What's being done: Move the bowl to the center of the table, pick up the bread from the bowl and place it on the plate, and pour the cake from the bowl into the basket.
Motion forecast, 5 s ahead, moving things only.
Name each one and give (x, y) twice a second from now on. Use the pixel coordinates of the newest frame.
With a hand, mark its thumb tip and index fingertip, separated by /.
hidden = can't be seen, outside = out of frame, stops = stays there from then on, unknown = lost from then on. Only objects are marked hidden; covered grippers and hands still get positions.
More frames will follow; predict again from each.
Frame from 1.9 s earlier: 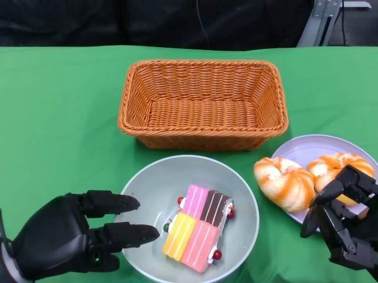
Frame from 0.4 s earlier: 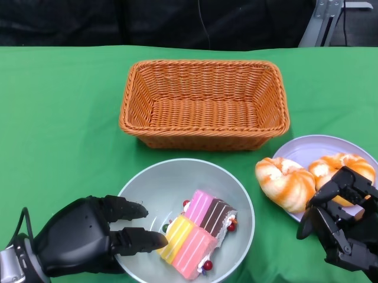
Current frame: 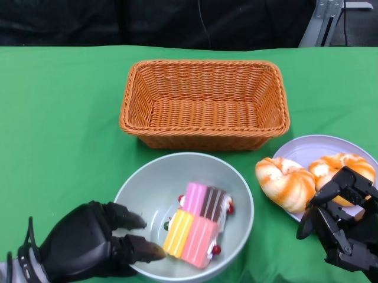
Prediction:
pale blue-grey bowl: (183, 218) (185, 215) (187, 215) (182, 212) (181, 202) (191, 163) (207, 131) (217, 105) (220, 84) (227, 59) (230, 40)
yellow and salmon striped cake: (191, 238) (196, 235) (194, 234) (189, 232) (188, 223) (204, 181) (221, 146) (231, 118) (234, 94) (239, 68) hidden
pink and chocolate striped cake: (205, 203) (206, 199) (205, 199) (201, 196) (201, 187) (214, 147) (229, 116) (238, 94) (237, 73) (238, 49) hidden
left black robot hand: (139, 269)/(165, 254) (145, 271)/(160, 268) (143, 269)/(157, 267) (136, 265)/(152, 261) (132, 255)/(147, 252) (151, 223)/(160, 210) (170, 190)/(177, 169) (184, 160)/(189, 133) (193, 138)/(197, 107) (206, 117)/(205, 84) (222, 88)/(210, 50)
right black robot hand: (299, 238)/(308, 206) (296, 236)/(307, 206) (295, 236)/(307, 206) (295, 235)/(308, 202) (297, 234)/(311, 200) (293, 241)/(302, 207) (292, 245)/(299, 211) (289, 248)/(296, 214) (286, 251)/(292, 216) (285, 253)/(290, 218) (283, 254)/(287, 221)

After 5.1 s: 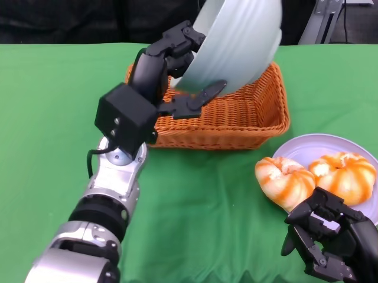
pale blue-grey bowl: (230, 37) (224, 40) (226, 47) (222, 51) (213, 50) (213, 50) (212, 49) (211, 50) (208, 46) (205, 37) (204, 31)
left black robot hand: (226, 83)/(211, 43) (232, 73)/(217, 32) (229, 73)/(211, 35) (222, 68)/(200, 36) (211, 56)/(187, 34) (206, 45)/(183, 34) (201, 33)/(179, 33) (198, 29)/(177, 33) (193, 24)/(172, 28) (185, 11)/(166, 19) (179, 0)/(162, 12)
right black robot hand: (283, 254)/(286, 221) (283, 252)/(287, 218) (282, 253)/(285, 219) (280, 255)/(282, 221) (277, 255)/(280, 220) (276, 255)/(278, 220) (275, 254)/(277, 220) stops

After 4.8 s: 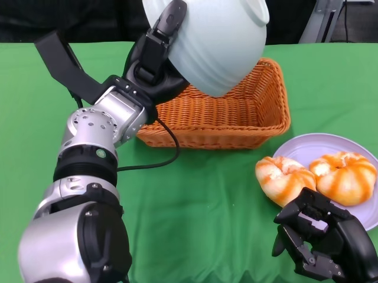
pale blue-grey bowl: (205, 31) (203, 29) (204, 29) (203, 33) (202, 36) (200, 38) (200, 34) (202, 28) (204, 20) (206, 12) (185, 10)
left black robot hand: (180, 1)/(164, 13) (177, 0)/(161, 12) (177, 0)/(161, 12) (182, 0)/(164, 11) (186, 1)/(166, 11) (185, 5)/(164, 13) (181, 3)/(162, 11) (177, 1)/(160, 7) (185, 13)/(166, 4) (202, 35)/(178, 3) (192, 61)/(178, 19)
right black robot hand: (273, 255)/(275, 221) (273, 255)/(275, 221) (273, 259)/(275, 225) (273, 261)/(274, 227) (273, 263)/(274, 229) (273, 264)/(273, 231) (273, 265)/(273, 232) (272, 265)/(273, 233) (272, 262)/(272, 230) (271, 255)/(272, 224) (270, 251)/(270, 220)

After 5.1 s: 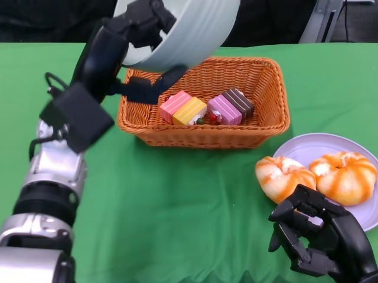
pale blue-grey bowl: (178, 11) (170, 73) (163, 109) (156, 145) (148, 180) (142, 202) (143, 201) (145, 201) stops
left black robot hand: (187, 67)/(178, 26) (159, 144)/(161, 117) (147, 178)/(154, 156) (135, 211)/(146, 196) (123, 244)/(139, 236) (118, 265)/(132, 259) (121, 271)/(141, 237) (124, 277)/(150, 215) (128, 282)/(159, 193) (137, 262)/(161, 212) (147, 241)/(162, 230)
right black robot hand: (270, 251)/(270, 219) (272, 246)/(271, 215) (273, 244)/(273, 212) (274, 241)/(274, 209) (275, 238)/(276, 206) (270, 243)/(269, 213) (270, 246)/(268, 215) (269, 249)/(267, 218) (269, 252)/(266, 221) (276, 247)/(276, 216) (284, 243)/(285, 212)

